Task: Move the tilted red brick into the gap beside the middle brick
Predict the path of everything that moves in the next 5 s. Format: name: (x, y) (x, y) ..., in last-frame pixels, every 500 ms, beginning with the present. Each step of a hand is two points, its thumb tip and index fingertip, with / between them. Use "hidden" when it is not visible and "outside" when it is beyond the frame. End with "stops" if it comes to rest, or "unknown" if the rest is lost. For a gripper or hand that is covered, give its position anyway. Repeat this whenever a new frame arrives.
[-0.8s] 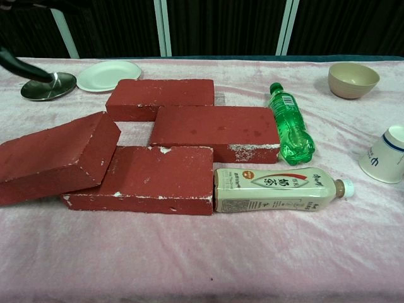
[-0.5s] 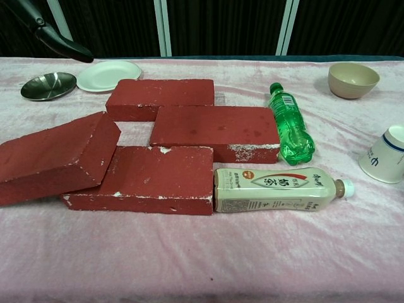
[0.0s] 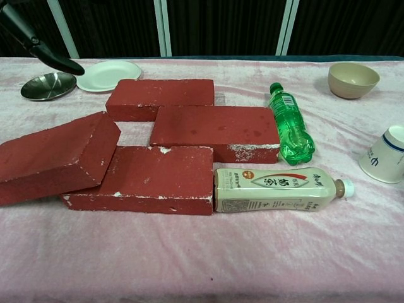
red brick: (48, 160) (48, 160) (48, 160) (48, 160) (48, 160) (49, 160) (48, 144) (44, 104) (56, 86) (69, 109) (77, 115)
five-fingered robot hand: (83, 72)/(107, 0) outside (0, 158)/(11, 93) (0, 177)/(33, 114) (0, 186)/(56, 118) (10, 185)/(66, 123) (15, 170)/(68, 110) (16, 128)/(62, 72) (36, 103)/(82, 60) (52, 124)/(97, 85) (64, 130)/(105, 90)

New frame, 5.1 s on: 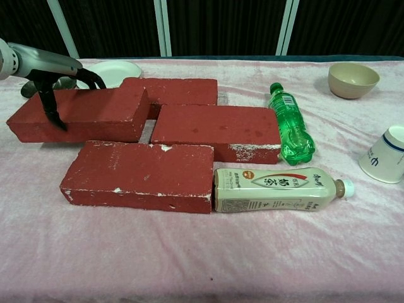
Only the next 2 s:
red brick: (79, 115) (89, 122) (93, 122) (95, 125) (96, 126)
five-fingered robot hand: (66, 130)/(106, 90) (76, 136)/(116, 97) (83, 137)/(120, 97) (87, 140)/(123, 98) (50, 107)/(87, 46)

